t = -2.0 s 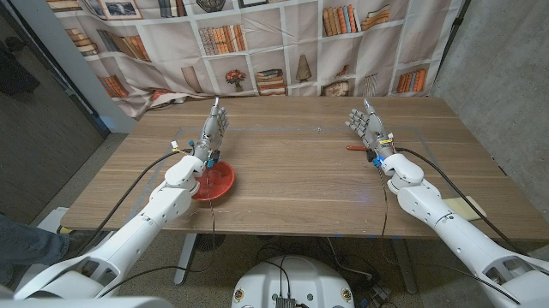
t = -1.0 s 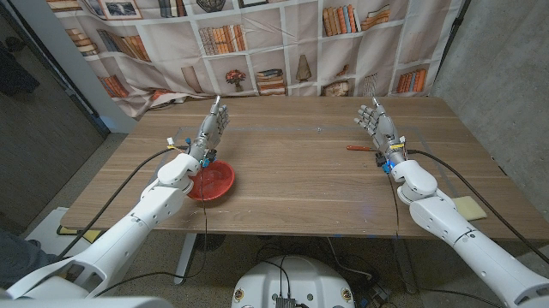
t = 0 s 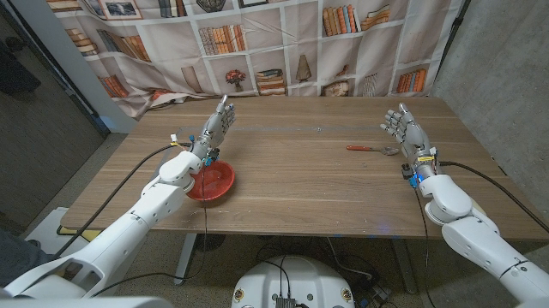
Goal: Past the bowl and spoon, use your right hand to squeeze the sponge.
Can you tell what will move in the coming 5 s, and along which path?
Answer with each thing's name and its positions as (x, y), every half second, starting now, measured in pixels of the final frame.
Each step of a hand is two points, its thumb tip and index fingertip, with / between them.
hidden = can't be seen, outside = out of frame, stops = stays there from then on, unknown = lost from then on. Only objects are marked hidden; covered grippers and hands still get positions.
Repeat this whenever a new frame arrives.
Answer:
left robot hand: (226, 96)/(232, 104) (227, 96)/(233, 105) (231, 95)/(236, 104) (238, 94)/(243, 102) (243, 93)/(247, 102) (246, 93)/(249, 102) (248, 92)/(251, 101) (250, 91)/(253, 100) (253, 89)/(255, 99) stops
right robot hand: (401, 104)/(389, 112) (414, 108)/(401, 115) (429, 113)/(415, 121) (446, 122)/(432, 129) (459, 133)/(445, 140) (467, 143)/(455, 149) (472, 151)/(466, 159) (478, 160)/(476, 169) (468, 169)/(480, 171) (460, 176)/(481, 175) (456, 183)/(480, 180)

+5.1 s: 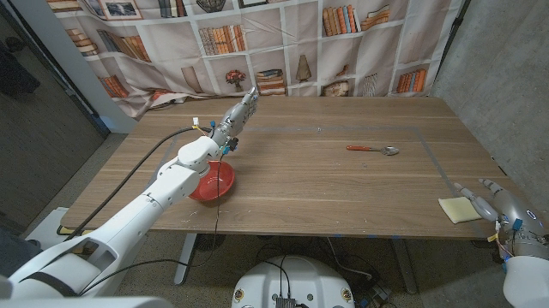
pale yellow sponge: (462, 210) (462, 210) (462, 210) (461, 209) (460, 208) (460, 207) (460, 203) (458, 196) (458, 185) (457, 177) (456, 173)
left robot hand: (255, 86)/(257, 96) (254, 87)/(256, 96) (252, 87)/(256, 96) (251, 88)/(254, 97) (250, 89)/(253, 99) (249, 91)/(252, 100) (248, 92)/(251, 101) (247, 92)/(250, 101) (246, 92)/(249, 100) (243, 92)/(246, 101) (241, 92)/(245, 102)
right robot hand: (455, 184)/(479, 181) (449, 190)/(475, 186) (446, 201)/(470, 189) (444, 204)/(468, 193) (442, 206)/(466, 197) (442, 207)/(464, 196) (447, 205)/(463, 194) (448, 199)/(463, 187) (448, 187)/(462, 174) (447, 180)/(460, 166) (447, 175)/(458, 163)

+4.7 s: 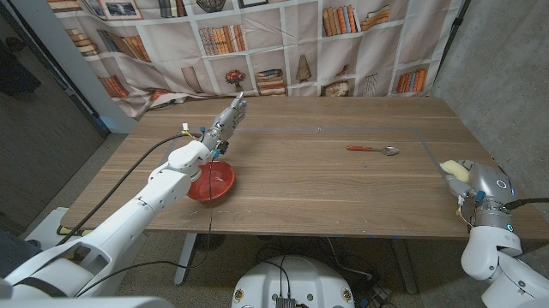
pale yellow sponge: (456, 175) (456, 172) (453, 168) (449, 163) (446, 160) (446, 159) (446, 158) (446, 158) (446, 161) (446, 164) (443, 171)
right robot hand: (447, 177)/(459, 163) (448, 174)/(458, 163) (444, 169)/(456, 160) (440, 165)/(452, 157) (438, 162)/(450, 154) (438, 162)/(449, 153) (438, 162)/(449, 152) (437, 161)/(449, 152) (437, 164)/(449, 156) (437, 167)/(449, 159) (434, 173)/(447, 165)

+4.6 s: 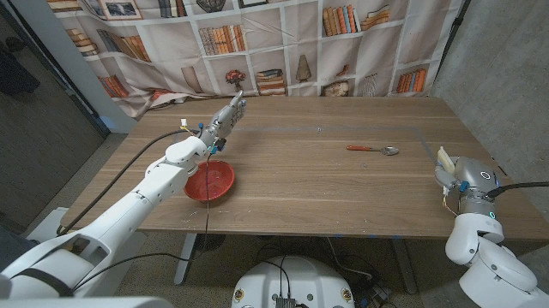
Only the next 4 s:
pale yellow sponge: (446, 164) (442, 172) (437, 180) (434, 185) (431, 190) stops
left robot hand: (241, 91)/(245, 101) (241, 91)/(245, 101) (240, 92)/(245, 102) (240, 93)/(244, 102) (240, 93)/(244, 103) (240, 93)/(244, 102) (238, 92)/(242, 101) (232, 94)/(237, 103) (227, 97)/(232, 105)
right robot hand: (437, 168)/(449, 160) (434, 174)/(446, 166) (430, 181)/(442, 173) (424, 183)/(438, 175) (417, 182)/(433, 174) (411, 177)/(429, 170) (407, 160)/(424, 155) (404, 133)/(419, 131) (406, 109)/(412, 113)

